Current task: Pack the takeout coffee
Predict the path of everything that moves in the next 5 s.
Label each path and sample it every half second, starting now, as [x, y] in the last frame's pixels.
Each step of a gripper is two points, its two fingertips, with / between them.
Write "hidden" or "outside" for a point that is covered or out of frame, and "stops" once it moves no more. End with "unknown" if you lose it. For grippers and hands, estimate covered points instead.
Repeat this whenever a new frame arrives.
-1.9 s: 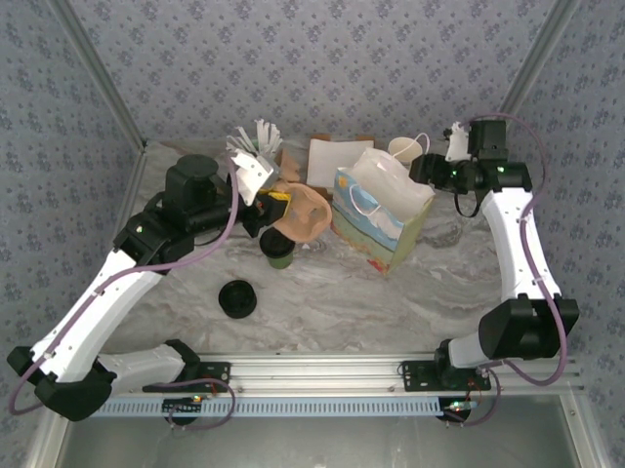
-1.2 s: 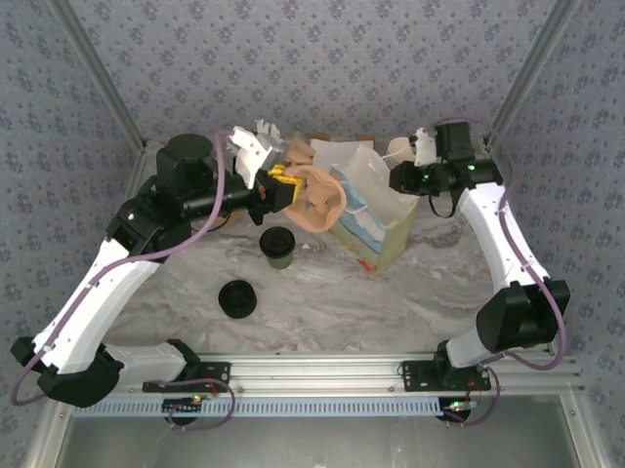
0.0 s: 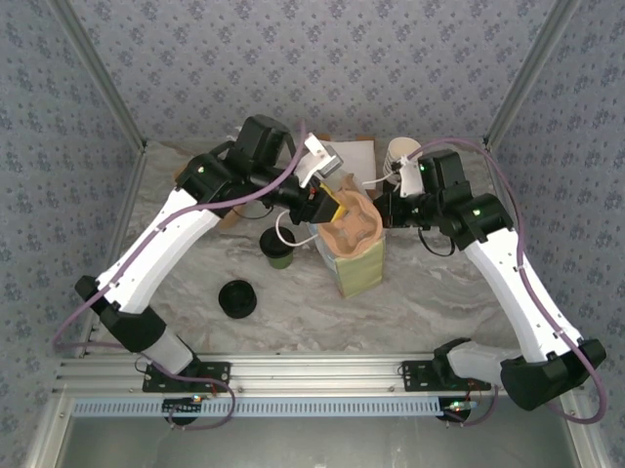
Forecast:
paper bag with white handles: [349, 242] [350, 252] [351, 255] [353, 254] [352, 255] [354, 252] [355, 251] [356, 250] [358, 249] stops
brown pulp cup carrier: [350, 220] [350, 227] [349, 233] [347, 231] [350, 237] [350, 240] [352, 244] [349, 246] [352, 250] stops
robot's left gripper: [339, 206]/[343, 211] [341, 212]/[344, 217] [340, 223]/[344, 228] [336, 218]/[340, 224] [343, 226]/[347, 232] [340, 228]/[345, 236] [345, 234]/[350, 243] [342, 240]/[346, 249] [346, 247]/[349, 256] [344, 250]/[347, 259] [346, 253]/[349, 263]
robot's right gripper: [373, 210]/[374, 210] [375, 221]/[377, 221] [375, 225]/[376, 225] [377, 227]/[378, 227] [378, 226]/[379, 226] [379, 226]/[380, 226] [383, 227]/[383, 227] [388, 226]/[389, 226] stops

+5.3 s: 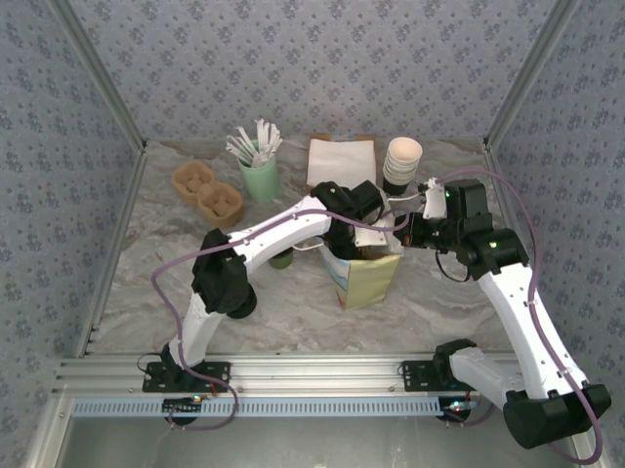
robot's left gripper: [346, 254]/[349, 264] [347, 254]/[350, 265] [346, 254]/[350, 269] [344, 245]/[351, 275] [346, 238]/[353, 271] [349, 223]/[358, 258] [352, 194]/[367, 231] [324, 165]/[352, 197] [270, 175]/[306, 196] [226, 188]/[265, 196] [226, 219]/[263, 221]
robot's right gripper: [393, 226]/[394, 227] [394, 227]/[395, 227] [395, 227]/[396, 227] [395, 227]/[395, 227] [394, 227]/[395, 227] [394, 227]/[395, 227] [394, 227]/[395, 228] [397, 227]/[399, 227] [400, 224]/[409, 228] [406, 202]/[425, 210] [395, 201]/[414, 207]

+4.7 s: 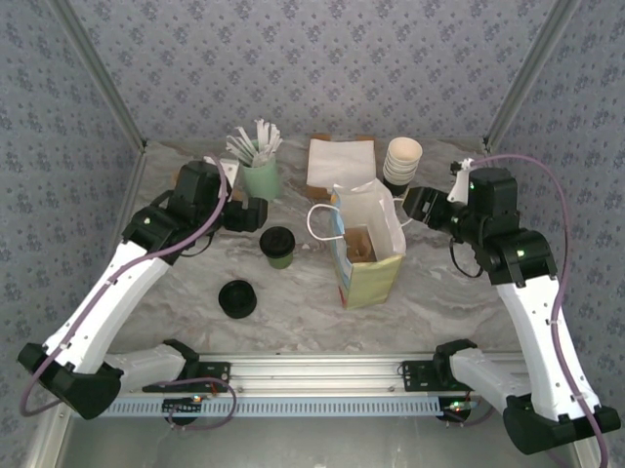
robot's left gripper: [222, 199]/[260, 205] [229, 225]/[265, 226] [242, 225]/[279, 227] [245, 228]/[282, 231] [246, 225]/[283, 228] [254, 231]/[291, 234] [259, 237]/[293, 240] [262, 242]/[293, 245] [263, 242]/[291, 245] [261, 240]/[289, 242] [261, 240]/[287, 242]
robot's right gripper: [408, 197]/[428, 204] [384, 206]/[403, 210] [376, 215]/[389, 217] [383, 218]/[386, 219] [392, 219]/[394, 220] [393, 214]/[406, 221] [405, 197]/[425, 208] [421, 197]/[442, 209] stops

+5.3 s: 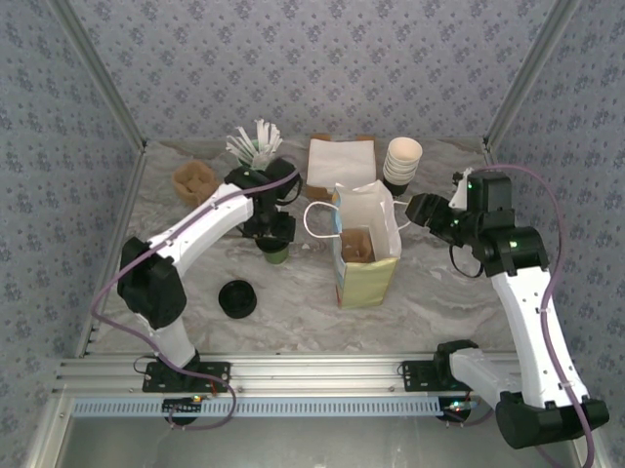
paper bag with white handles: [366, 244] [365, 244] [352, 243] [336, 243] [321, 243] [311, 243] [311, 243] [311, 243] [311, 243] [309, 241] [308, 237]
brown pulp cup carrier: [356, 253] [356, 253] [345, 252] [331, 251] [318, 251] [310, 251] stops
green coffee cup with black lid: [273, 242] [258, 220] [252, 204] [256, 191] [271, 178] [272, 164] [302, 189] [315, 198] [316, 203] [314, 204] [312, 206]
robot's left gripper: [259, 235]/[284, 237] [238, 211]/[264, 214] [227, 199]/[255, 202] [228, 182]/[256, 185] [241, 173]/[270, 177] [240, 164]/[270, 168] [278, 183]/[305, 191] [293, 193]/[320, 199] [298, 196]/[324, 202] [298, 198]/[323, 203] [297, 201]/[321, 204]
robot's right gripper: [410, 208]/[429, 218] [385, 219]/[403, 227] [380, 224]/[383, 226] [360, 226]/[361, 227] [341, 225]/[346, 228] [335, 226]/[340, 229] [344, 208]/[359, 217] [379, 195]/[393, 206] [377, 181]/[392, 193] [358, 173]/[370, 181] [353, 195]/[364, 200]

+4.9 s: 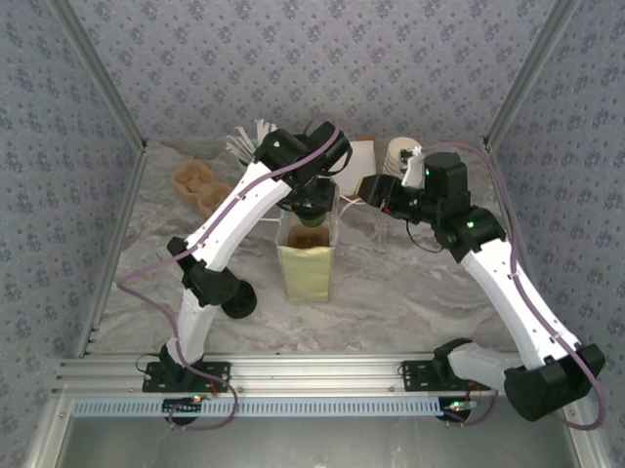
paper bag with white handles: [308, 239] [308, 229] [307, 226] [307, 226] [307, 226] [304, 232] [301, 240] stops
robot's left gripper: [296, 199]/[320, 203] [297, 203]/[321, 206] [300, 194]/[323, 200] [296, 189]/[320, 197] [292, 186]/[315, 194] [286, 183]/[310, 191] [283, 181]/[307, 189] [286, 191]/[311, 199] [292, 195]/[316, 202] [298, 197]/[322, 204] [302, 194]/[327, 201]
robot's right gripper: [357, 187]/[369, 193] [346, 215]/[356, 219] [355, 221]/[358, 221] [368, 195]/[383, 199] [341, 181]/[359, 184] [329, 176]/[344, 176] [328, 181]/[331, 180] [318, 191]/[324, 189] [339, 171]/[354, 171] [368, 175]/[385, 178] [354, 220]/[370, 225]

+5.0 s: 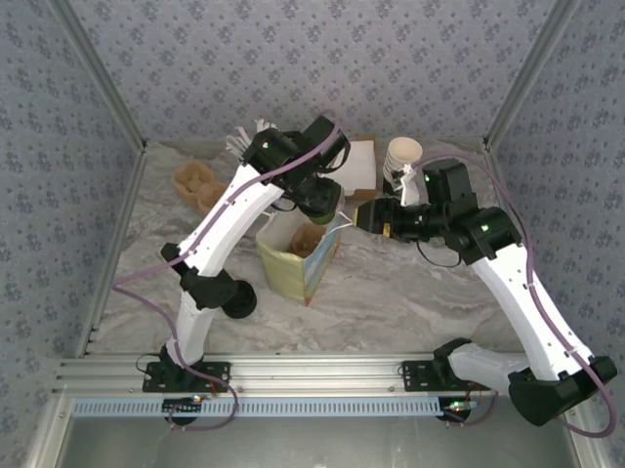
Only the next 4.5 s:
paper bag with white handles: [300, 245] [302, 238] [302, 236] stops
robot's right gripper: [354, 219]/[370, 225] [350, 222]/[368, 229] [343, 219]/[360, 228] [342, 223]/[350, 227] [348, 229]/[349, 230] [357, 227]/[357, 227] [365, 221]/[369, 222] [363, 217]/[377, 225] [359, 198]/[374, 205] [354, 190]/[370, 196]

